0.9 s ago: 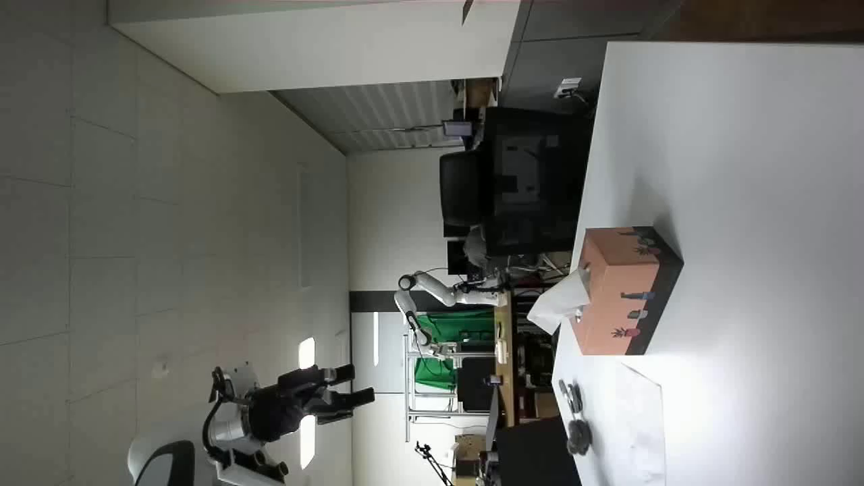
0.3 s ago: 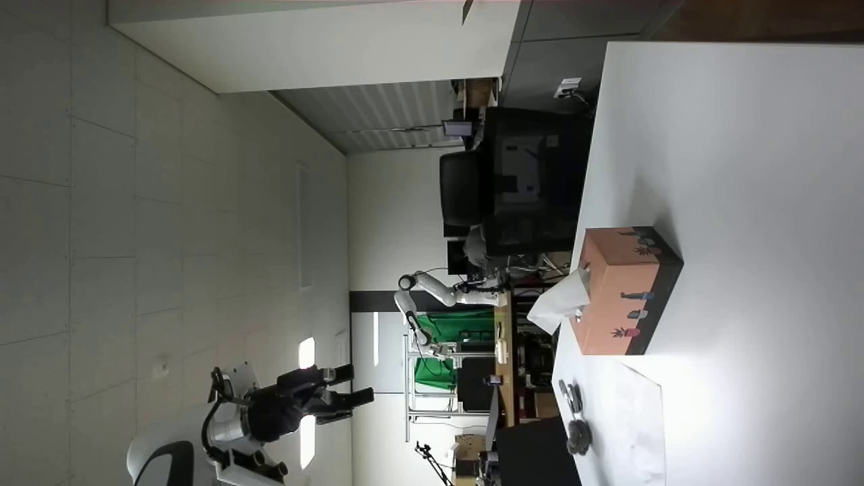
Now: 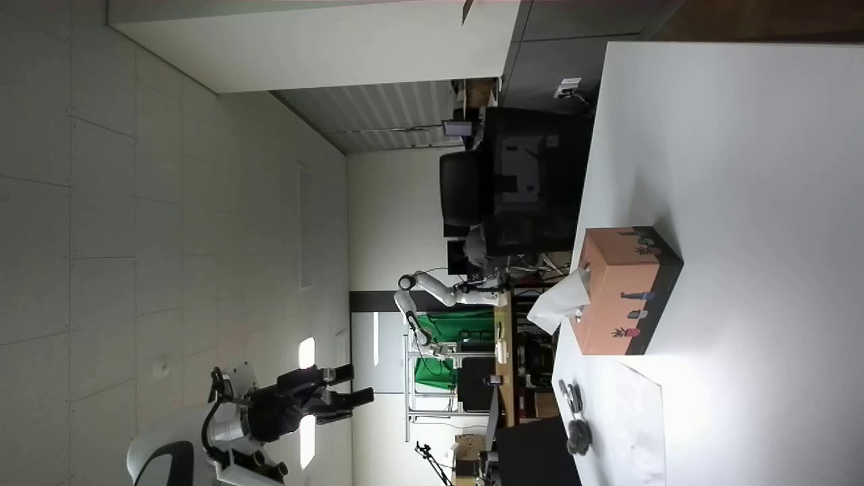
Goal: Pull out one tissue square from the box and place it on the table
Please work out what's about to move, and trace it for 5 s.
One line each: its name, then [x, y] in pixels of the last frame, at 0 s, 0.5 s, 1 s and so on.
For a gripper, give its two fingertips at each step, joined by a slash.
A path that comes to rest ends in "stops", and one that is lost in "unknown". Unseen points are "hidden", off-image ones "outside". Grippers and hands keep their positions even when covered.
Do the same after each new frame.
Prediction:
black robot gripper: [354, 371]/[374, 394] [356, 369]/[376, 393] [389, 335]/[405, 375] [406, 326]/[422, 370] [423, 317]/[438, 364] [440, 310]/[454, 360] [456, 318]/[468, 370] [476, 322]/[485, 373] [498, 304]/[507, 351] [519, 292]/[528, 334] [534, 288]/[543, 327]

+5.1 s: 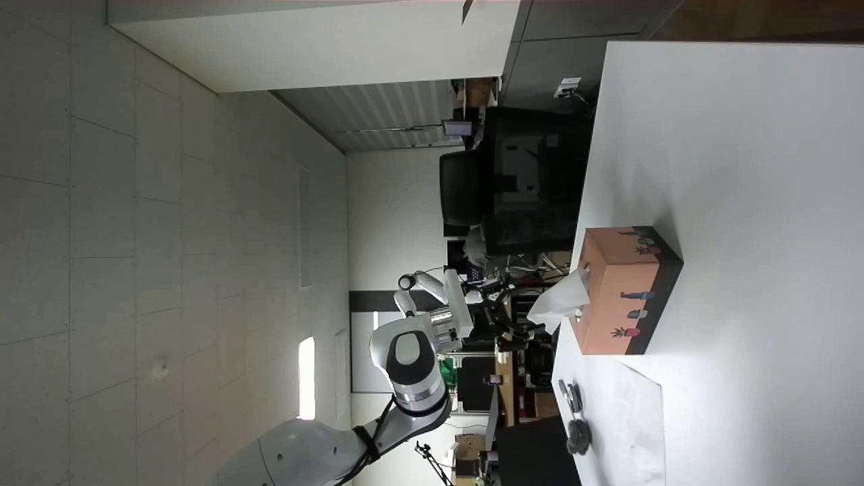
white tissue: [560, 302] [560, 302] [562, 300] [550, 301] [525, 329] [531, 366] [560, 406] [595, 430] [608, 434] [611, 439] [612, 443]
black robot gripper: [536, 288]/[544, 327] [539, 292]/[547, 318] [544, 305]/[547, 309] [521, 316]/[523, 321] [485, 342]/[486, 346] [485, 374]/[487, 378] [511, 409]/[513, 414] [550, 434]/[551, 439] [576, 427]/[582, 448] [566, 422]/[576, 455] [541, 423]/[552, 459]

